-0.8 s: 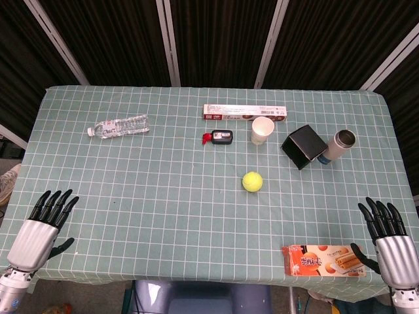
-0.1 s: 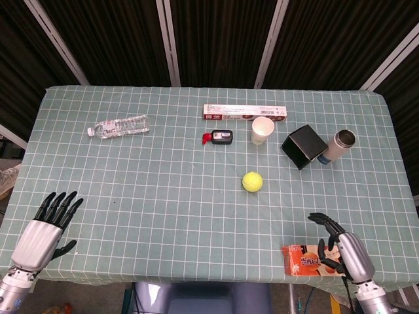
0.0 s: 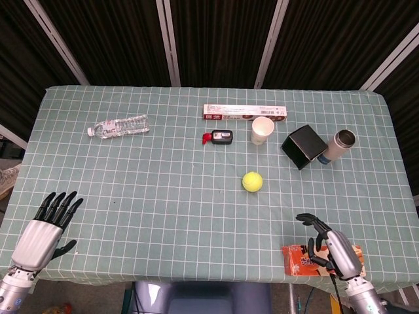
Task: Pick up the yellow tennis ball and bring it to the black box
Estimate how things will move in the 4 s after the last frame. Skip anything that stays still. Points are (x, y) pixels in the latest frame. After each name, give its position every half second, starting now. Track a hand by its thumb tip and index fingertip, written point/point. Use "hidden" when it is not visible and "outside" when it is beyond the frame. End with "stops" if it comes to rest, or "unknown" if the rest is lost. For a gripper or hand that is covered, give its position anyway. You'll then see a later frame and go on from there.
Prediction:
yellow tennis ball: (252, 181) (252, 181) (252, 181) (253, 181) (261, 174) (276, 165) hidden hidden hidden
left robot hand: (75, 241)/(83, 200) (74, 238)/(81, 196) (73, 235)/(79, 192) (72, 232)/(78, 189) (73, 231)/(79, 188) (74, 229)/(80, 186) (76, 231)/(82, 188) (78, 233)/(85, 190) (79, 234)/(86, 191)
right robot hand: (311, 238)/(297, 218) (277, 236)/(264, 215) (250, 224)/(242, 202) (239, 213)/(235, 193) (242, 198)/(242, 181) (253, 183)/(255, 169) (273, 173)/(275, 160) (288, 169)/(289, 154) (295, 166)/(296, 150)

